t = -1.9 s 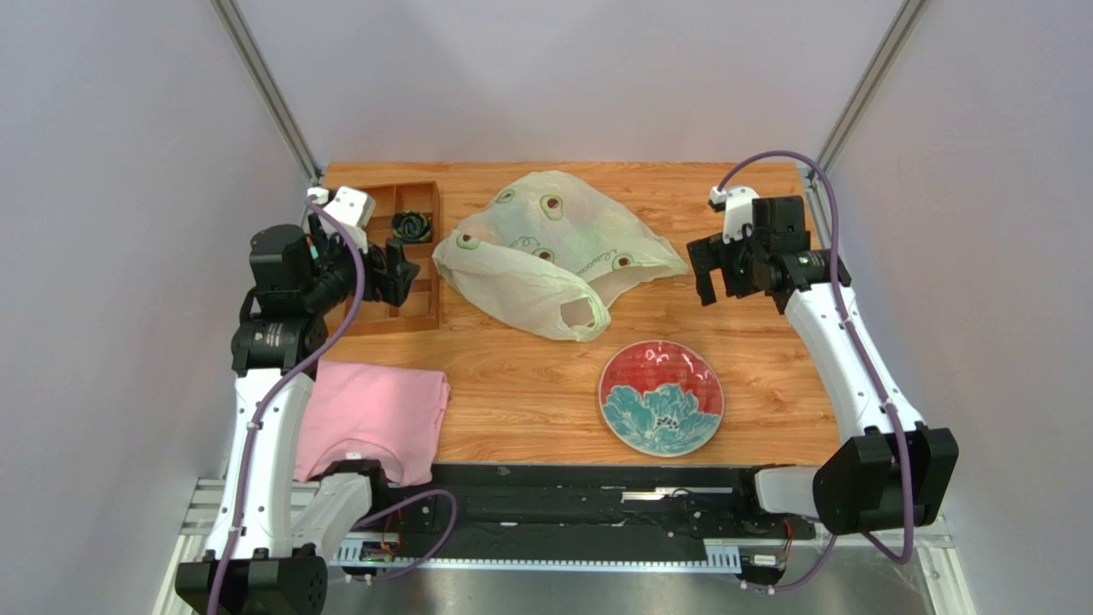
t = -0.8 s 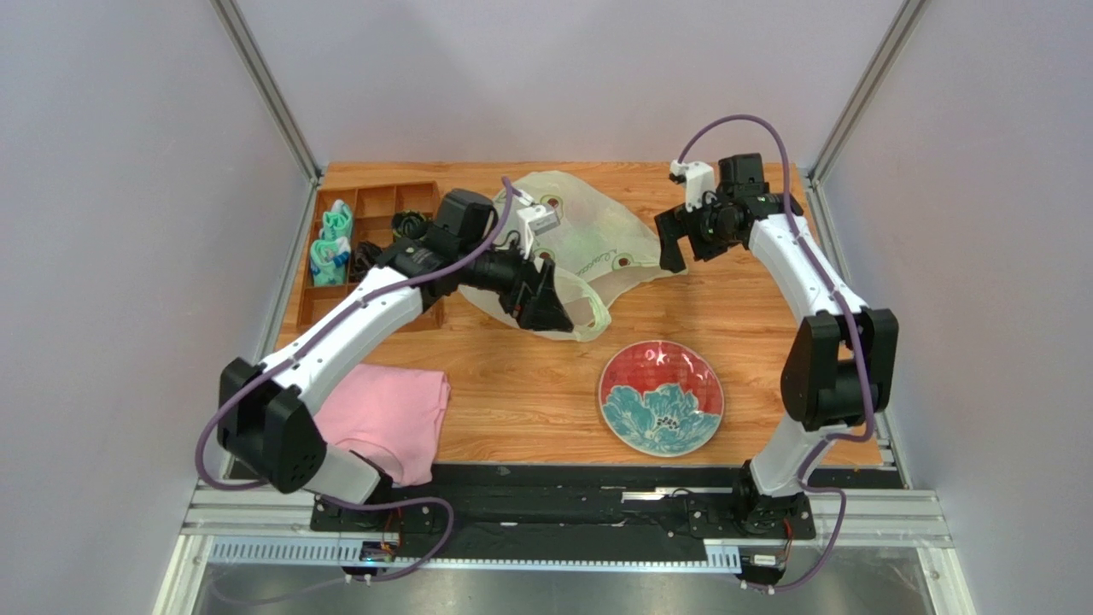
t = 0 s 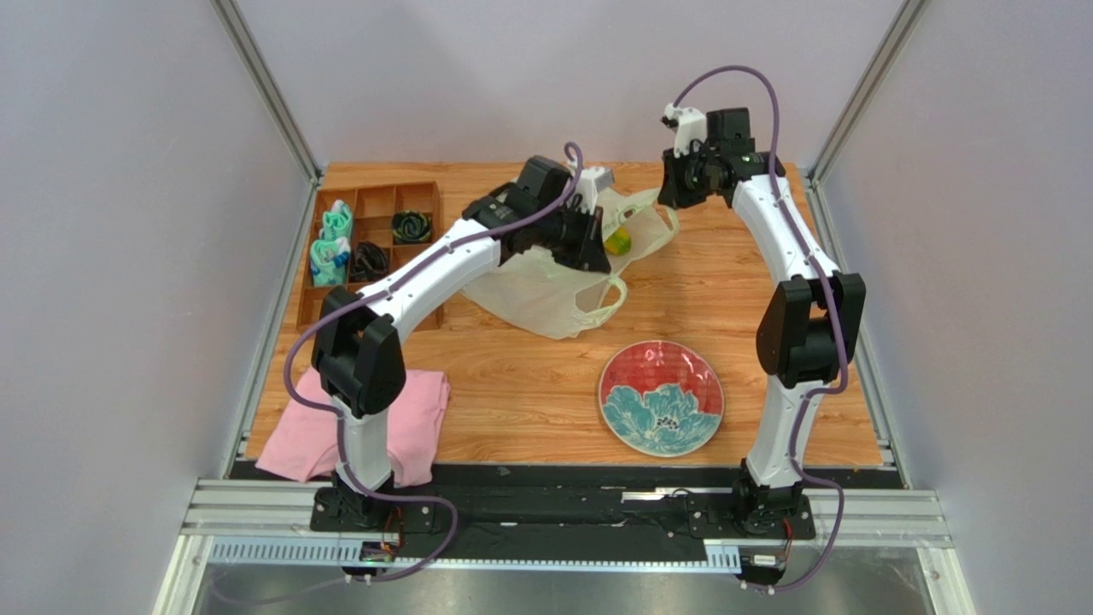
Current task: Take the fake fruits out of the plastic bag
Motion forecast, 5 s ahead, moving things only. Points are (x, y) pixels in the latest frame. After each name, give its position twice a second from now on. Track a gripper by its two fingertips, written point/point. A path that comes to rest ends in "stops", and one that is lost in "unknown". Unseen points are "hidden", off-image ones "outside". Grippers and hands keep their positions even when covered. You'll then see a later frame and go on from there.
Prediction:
pale green plastic bag: (557, 260) (562, 255) (565, 253) (565, 253) (587, 215) (616, 240) (619, 272) (605, 285) (598, 292) (581, 282) (583, 306)
fake peach: hidden hidden hidden hidden hidden (569, 290) (564, 289) (554, 287) (547, 285) (542, 283) (527, 317)
bumpy green fake fruit: hidden hidden hidden hidden hidden (605, 282) (598, 287) (583, 289) hidden (572, 285) (564, 315)
yellow fake mango: (615, 241) hidden hidden hidden (599, 200) hidden hidden hidden hidden hidden hidden
small fake pineapple: hidden hidden hidden hidden hidden hidden hidden hidden hidden (545, 265) (516, 296)
red fake pepper: hidden hidden hidden hidden (608, 210) (629, 248) hidden hidden hidden (610, 299) (611, 309)
robot's left gripper: (609, 267)/(609, 267) (580, 209)/(597, 223) (608, 335)/(635, 354) (637, 324)/(643, 326) (600, 199)/(600, 199) (555, 252)/(555, 252) (549, 302)/(549, 302) (525, 290)/(525, 290) (521, 282)/(521, 282) (511, 279)/(511, 279) (485, 315)/(485, 315)
robot's right gripper: (663, 200)/(663, 200) (698, 203)/(698, 203) (691, 221)/(691, 221) (690, 219)/(690, 219) (715, 151)/(715, 151) (746, 218)/(746, 218) (669, 267)/(706, 241) (596, 290)/(608, 282) (572, 292)/(572, 292) (584, 282)/(584, 282) (599, 223)/(606, 220)

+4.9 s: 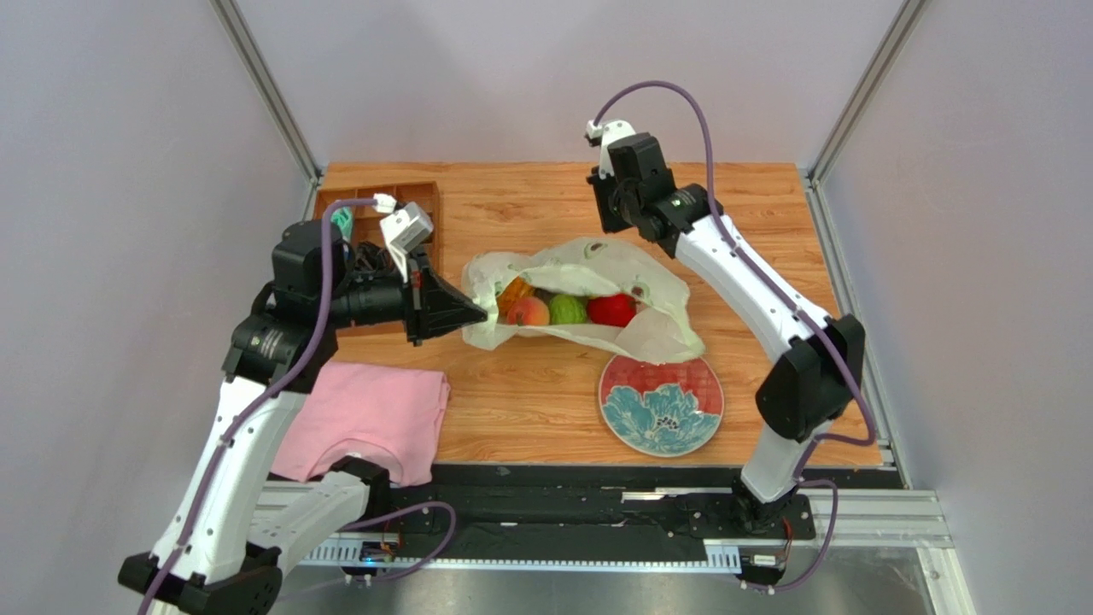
pale green plastic bag: (586, 301) (556, 347) (542, 365) (537, 366) (526, 354) stops
fake peach: (529, 313) (507, 354) (500, 366) (500, 366) (500, 362) (499, 363) (494, 358) (507, 360) (604, 345) (654, 360) (652, 366)
bumpy green fake fruit: (567, 311) (543, 352) hidden hidden (541, 364) hidden hidden hidden hidden hidden hidden
small fake pineapple: (519, 292) (491, 331) hidden hidden (495, 333) hidden hidden hidden (488, 325) hidden hidden
robot's left gripper: (487, 312)/(487, 312) (491, 315)/(491, 315) (477, 355)/(477, 355) (477, 362)/(477, 362) (468, 357)/(468, 357) (467, 385)/(467, 385) (465, 389)/(465, 389) (466, 367)/(466, 367) (462, 336)/(462, 336) (451, 326)/(451, 326) (449, 326)/(449, 326)
robot's right gripper: (603, 213)/(604, 213) (550, 312)/(555, 305) (534, 368)/(535, 364) (522, 390)/(523, 388) (531, 340)/(533, 337) (486, 374)/(518, 344) (484, 367)/(506, 350) (501, 367)/(518, 343) (602, 350)/(619, 326) (652, 381)/(671, 371) (647, 371)/(677, 355)

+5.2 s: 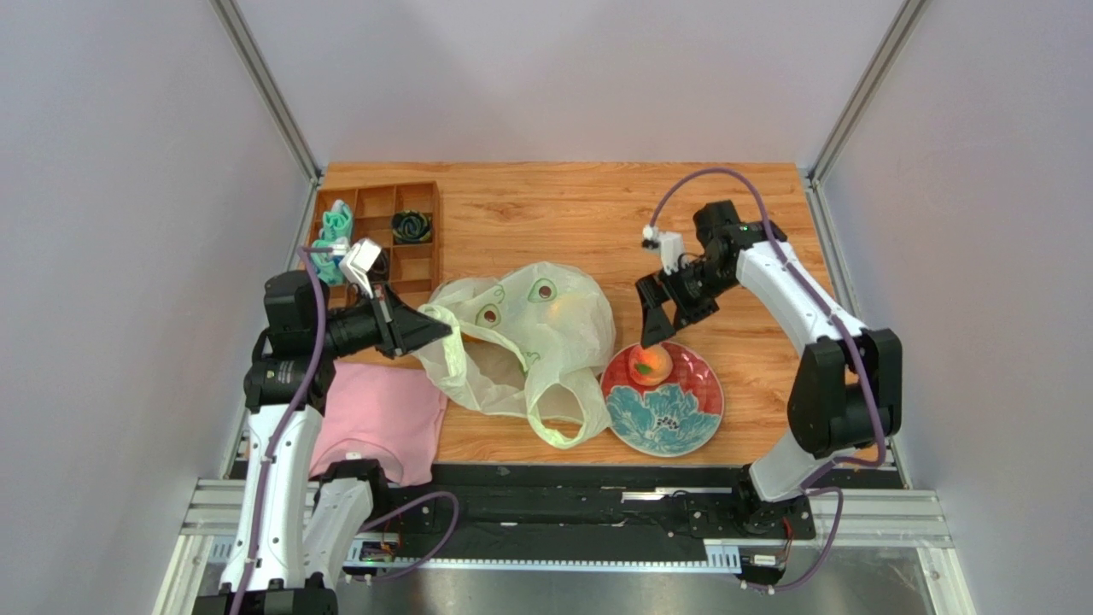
bumpy green fake fruit: hidden hidden hidden (540, 357) (545, 366) hidden (544, 353) (655, 322) hidden hidden (676, 374)
robot's left gripper: (449, 327)/(449, 327) (452, 329)/(452, 329) (447, 329)/(447, 329) (445, 343)/(445, 343) (450, 377)/(450, 377) (451, 374)/(451, 374) (452, 359)/(452, 359) (449, 337)/(449, 337) (448, 326)/(448, 326) stops
robot's right gripper: (643, 345)/(672, 328) (528, 369)/(541, 343) (503, 375)/(506, 371) (501, 362)/(531, 334) (519, 378)/(550, 342) (528, 382)/(546, 358) (504, 367)/(520, 340) (623, 328)/(649, 303) (708, 388)/(731, 360) (684, 375)/(705, 348) (669, 391)/(694, 355)

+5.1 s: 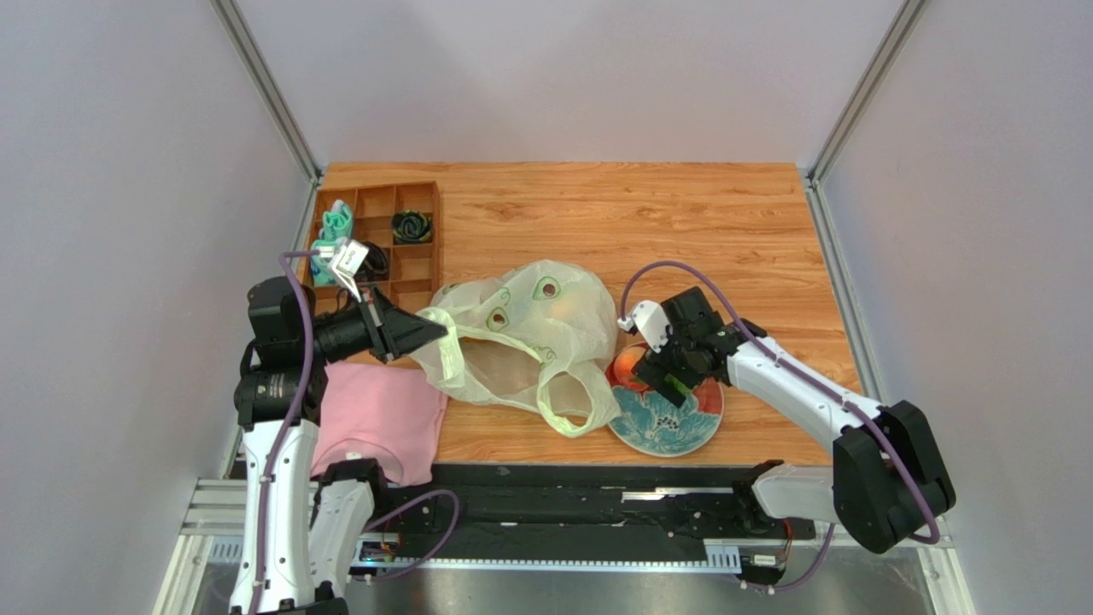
yellow fake mango: (564, 309) (564, 309) hidden hidden hidden hidden hidden (569, 334) (575, 335) (519, 329) (512, 389)
red fake pepper: hidden hidden hidden hidden hidden (571, 357) (569, 358) (570, 364) (564, 364) (531, 376) hidden
robot's left gripper: (445, 327)/(445, 327) (447, 337)/(447, 337) (445, 336)/(445, 336) (437, 330)/(437, 330) (444, 367)/(444, 367) (447, 362)/(447, 362) (448, 361)/(448, 361) (448, 354)/(448, 354) (448, 347)/(448, 347) (446, 317)/(446, 317) (437, 349)/(437, 349)
robot's right gripper: (669, 392)/(696, 353) (617, 319)/(646, 283) (507, 354)/(509, 351) (486, 346)/(516, 322) (532, 321)/(573, 293) (548, 334)/(586, 303) (563, 324)/(584, 302) (548, 333)/(560, 317) (554, 337)/(565, 322) (498, 315)/(506, 304) (496, 394)/(508, 379)

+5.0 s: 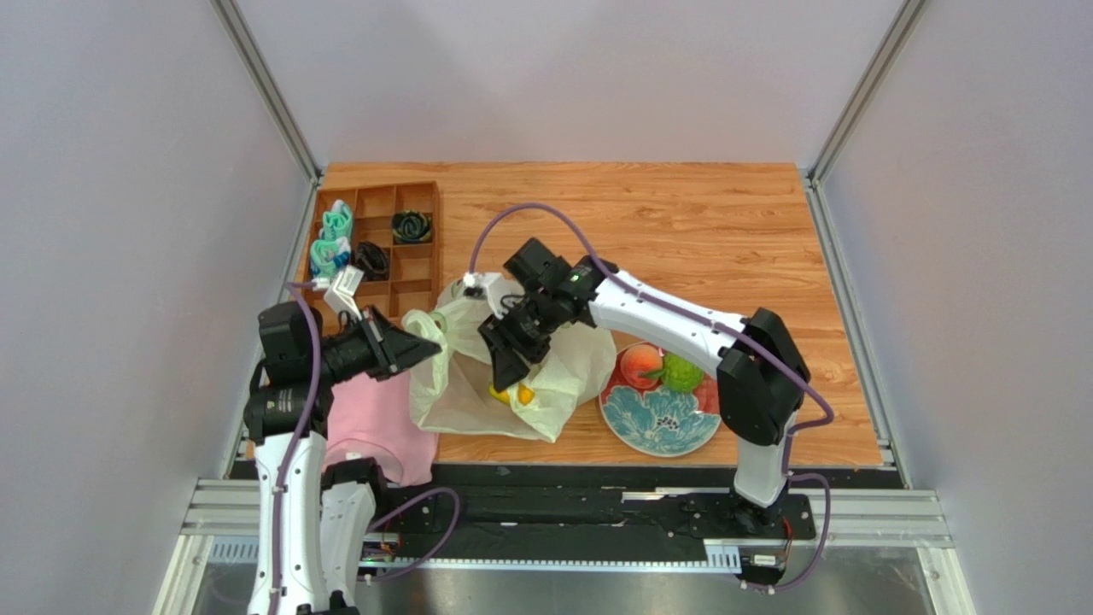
yellow fake mango: (512, 388) (506, 417) (505, 413) (503, 413) (498, 410) (497, 407) (503, 395) (523, 380) (524, 386) (488, 335) (505, 263)
robot's left gripper: (438, 345)/(438, 345) (435, 367)/(435, 367) (436, 366)/(436, 366) (433, 362)/(433, 362) (429, 366)/(429, 366) (429, 366)/(429, 366) (432, 356)/(432, 356) (418, 335)/(418, 335) (397, 252)/(397, 252) (403, 269)/(403, 269) (411, 298)/(411, 298)
robot's right gripper: (497, 388)/(507, 375) (496, 385)/(511, 355) (482, 379)/(484, 366) (486, 415)/(490, 400) (482, 422)/(496, 380) (513, 433)/(528, 392) (471, 396)/(481, 370) (492, 385)/(501, 366) (507, 414)/(513, 392) (468, 378)/(473, 348) (439, 260)/(448, 241)

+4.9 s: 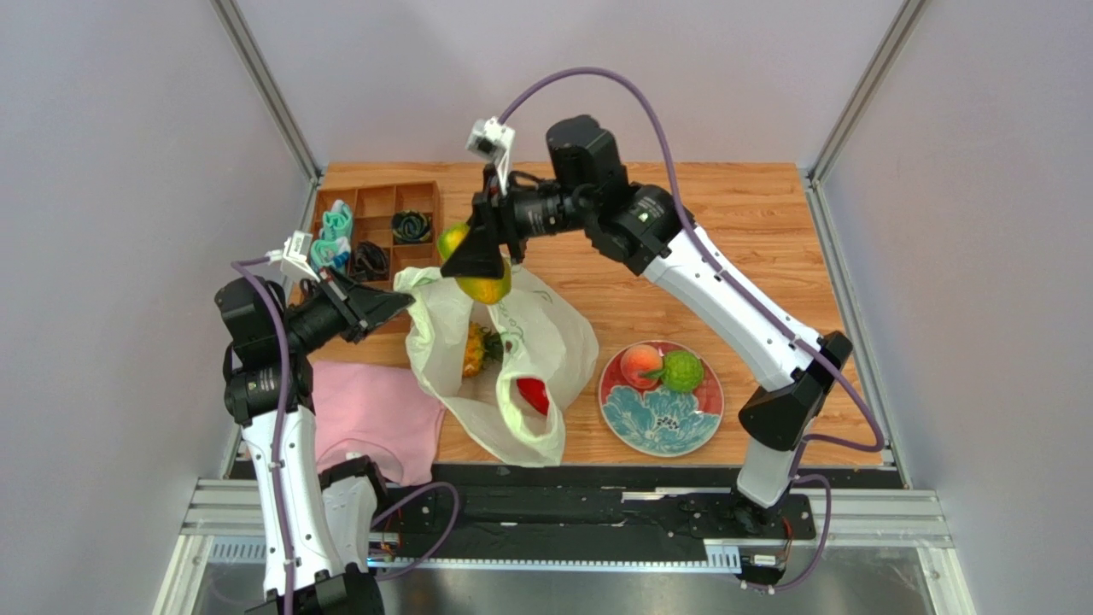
yellow fake mango: (475, 263) (602, 261) (723, 409) hidden (691, 412) stops
red fake pepper: (533, 393) (529, 391) (529, 391) (529, 391) (529, 391) (529, 391) hidden (528, 386) (543, 372) (542, 360) (541, 355)
robot's left gripper: (411, 296)/(411, 296) (411, 300)/(411, 300) (409, 292)/(409, 292) (409, 292)/(409, 292) (411, 300)/(411, 300) (416, 305)/(416, 305) (406, 304)/(406, 304) (415, 336)/(415, 336) (424, 357)/(424, 357) (429, 372)/(429, 372) (428, 373)/(428, 373)
robot's right gripper: (441, 272)/(450, 251) (569, 268)/(584, 243) (696, 422)/(697, 390) (700, 438)/(685, 408) (700, 436)/(674, 402) (659, 368)/(652, 313) (469, 358)/(468, 325) (468, 379)/(481, 356) (479, 348)/(514, 331) (485, 343)/(512, 335) (488, 334)/(509, 328)

